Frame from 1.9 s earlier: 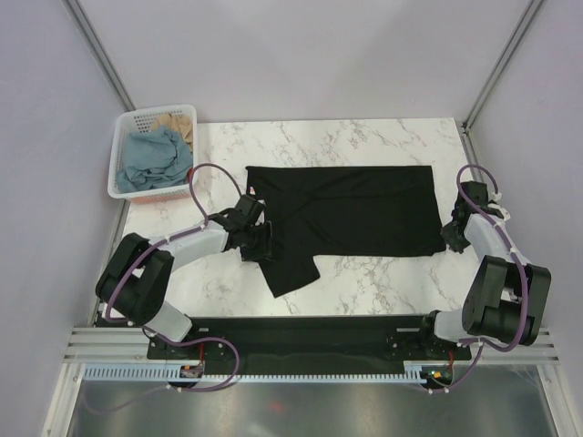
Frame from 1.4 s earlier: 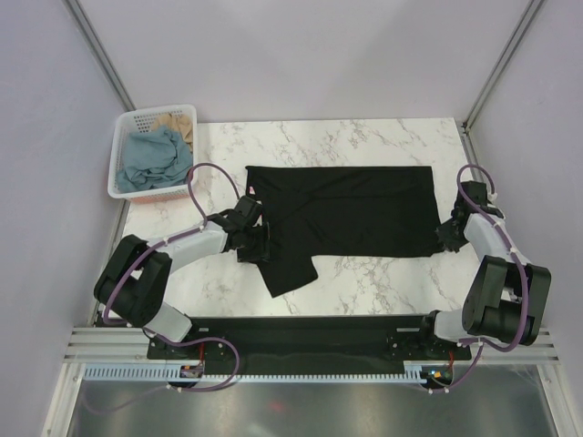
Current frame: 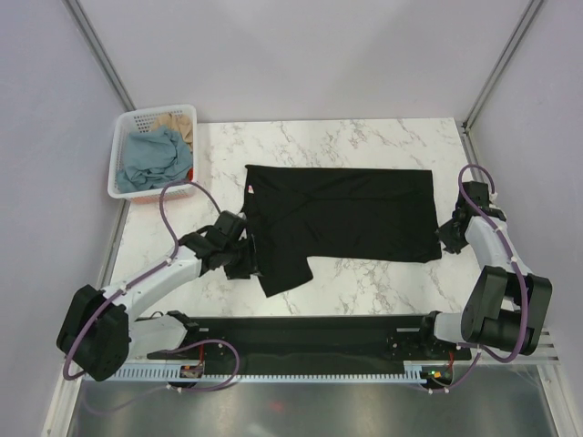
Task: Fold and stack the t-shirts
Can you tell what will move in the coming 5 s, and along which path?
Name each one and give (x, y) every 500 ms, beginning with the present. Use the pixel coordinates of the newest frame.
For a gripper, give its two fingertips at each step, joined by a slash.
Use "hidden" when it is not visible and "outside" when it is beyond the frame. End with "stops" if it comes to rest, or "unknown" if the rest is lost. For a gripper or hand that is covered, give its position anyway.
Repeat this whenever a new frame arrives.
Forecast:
robot's left gripper: (250, 275)/(263, 272) (254, 296)/(267, 294) (260, 298)/(270, 294) (263, 294)/(265, 293) (263, 285)/(263, 285) (263, 279)/(263, 279) (264, 280)/(264, 280) (264, 278)/(264, 278) (264, 267)/(264, 267) (266, 261)/(266, 261) (270, 261)/(270, 261)
robot's right gripper: (440, 242)/(445, 248) (443, 239)/(448, 244) (444, 241)/(449, 246) (441, 243)/(446, 249) (431, 256)/(437, 263) (435, 257)/(440, 262) (438, 254)/(442, 260) (439, 255)/(439, 255) (448, 255)/(448, 255) (443, 244)/(444, 244) (440, 240)/(443, 243)

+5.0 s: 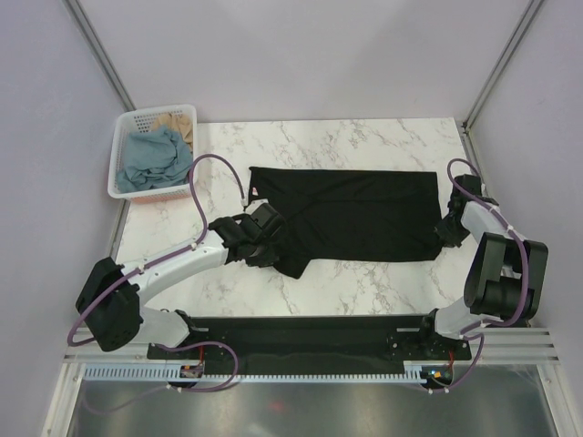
robot's left gripper: (270, 261)/(270, 261) (271, 262)/(271, 262) (271, 262)/(271, 262) (270, 261)/(270, 261) (269, 259)/(269, 259) (269, 261)/(269, 261) (266, 270)/(266, 270) (266, 269)/(266, 269) (268, 267)/(268, 267) (268, 267)/(268, 267) (271, 241)/(271, 241)
robot's right gripper: (442, 242)/(446, 245) (446, 242)/(450, 247) (437, 254)/(440, 258) (444, 255)/(444, 255) (453, 261)/(453, 261) (457, 253)/(464, 259) (457, 249)/(463, 257) (450, 261)/(455, 268) (450, 266)/(455, 273) (450, 268)/(450, 268) (452, 263)/(452, 263)

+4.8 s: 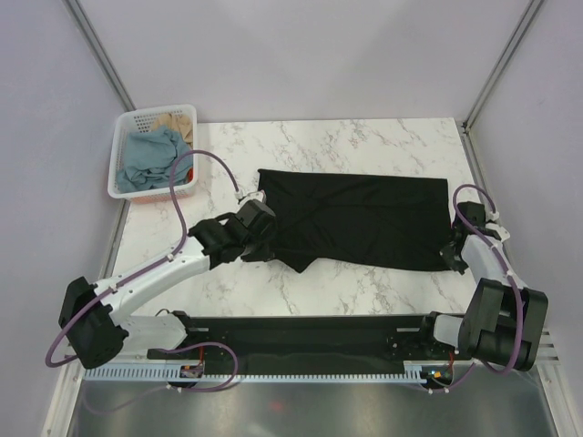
black t-shirt: (352, 219) (352, 212) (352, 207) stops
robot's left gripper: (270, 253)/(270, 253) (267, 218)/(267, 218) (276, 197)/(276, 197) (274, 193)/(274, 193) (271, 192)/(271, 192) (269, 190)/(269, 190) (266, 186)/(266, 186) (270, 190)/(270, 190) (273, 191)/(273, 191) stops
robot's right gripper: (452, 267)/(452, 267) (454, 247)/(454, 247) (451, 220)/(451, 220) (447, 217)/(447, 217) (446, 214)/(446, 214) (446, 215)/(446, 215) (445, 210)/(445, 210) (441, 195)/(447, 200) (438, 197)/(445, 205) (443, 206)/(443, 206) (445, 203)/(450, 209)

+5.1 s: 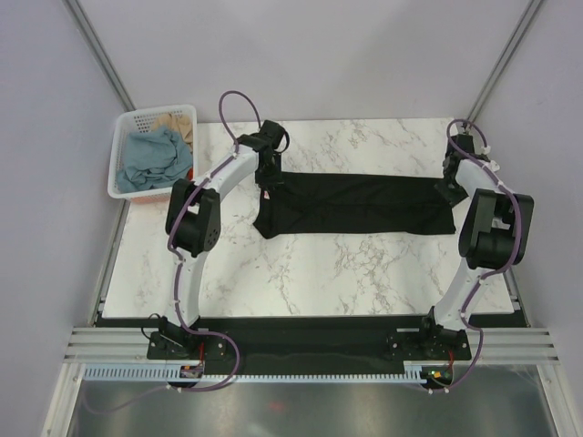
robot's left gripper: (273, 190)/(276, 190) (290, 211)/(297, 212) (277, 231)/(283, 231) (266, 230)/(273, 230) (273, 218)/(282, 217) (270, 208)/(278, 206) (261, 210)/(269, 208) (244, 201)/(251, 197) (235, 210)/(241, 204) (234, 212)/(240, 207) (234, 215)/(240, 210)
robot's right gripper: (446, 198)/(452, 206) (445, 207)/(453, 216) (440, 225)/(448, 234) (447, 233)/(451, 238) (451, 226)/(457, 233) (440, 210)/(445, 215) (450, 213)/(455, 218) (365, 171)/(375, 172) (291, 216)/(298, 209) (294, 213)/(300, 206) (300, 206)/(300, 206)

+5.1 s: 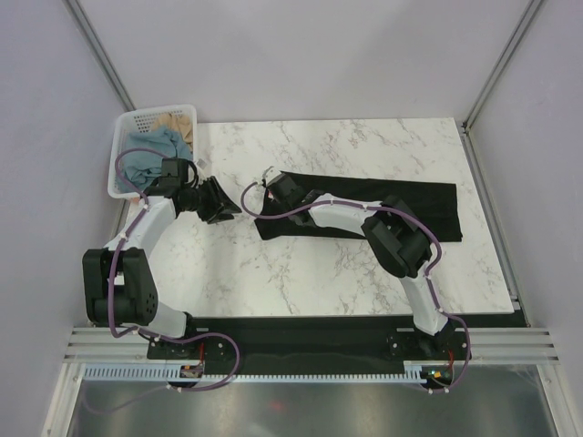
robot's left gripper: (233, 216)/(240, 211) (233, 219)/(240, 214) (232, 220)/(239, 215) (233, 221)/(241, 216) (253, 229)/(261, 224) (258, 222)/(265, 217) (259, 221)/(259, 221) (258, 220)/(258, 220) (260, 198)/(260, 198) (266, 156)/(268, 155) (264, 159)/(272, 154)
robot's right gripper: (301, 203)/(301, 203) (307, 191)/(307, 191) (328, 181)/(328, 181) (334, 182)/(340, 181) (337, 188)/(342, 187) (375, 208)/(380, 209) (430, 225)/(433, 228) (446, 236)/(451, 241) (433, 206)/(445, 218) (404, 177)/(423, 190) (406, 169)/(432, 186)

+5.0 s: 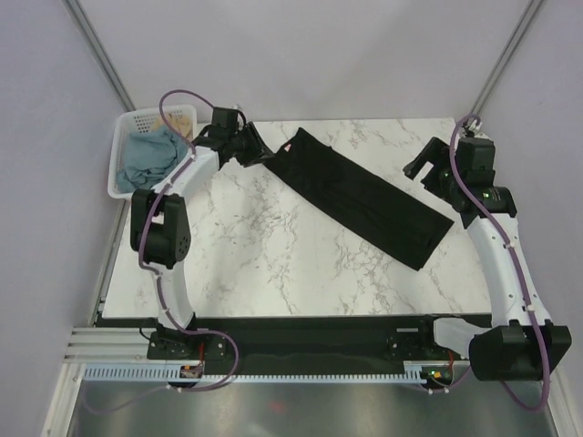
black t-shirt: (359, 198) (359, 198) (359, 198) (359, 198) (359, 198) (359, 198) (353, 207) (341, 220) (328, 229) (319, 229) (319, 229)
robot's left gripper: (266, 160)/(274, 156) (348, 223)/(357, 222) (383, 249)/(391, 244) (384, 252)/(390, 248) (386, 253)/(390, 251) (389, 251)/(389, 251) (369, 263)/(369, 263) (333, 282)/(333, 282) (305, 284)/(305, 284) (271, 268)/(281, 262) (266, 202)/(278, 195)
robot's right gripper: (406, 169)/(432, 185) (412, 171)/(439, 187) (429, 168)/(457, 188) (431, 170)/(459, 189) (435, 170)/(463, 190) (436, 171)/(465, 191) (433, 173)/(462, 191) (417, 189)/(446, 205) (401, 212)/(428, 224) (380, 196)/(398, 203) (347, 159)/(355, 162)

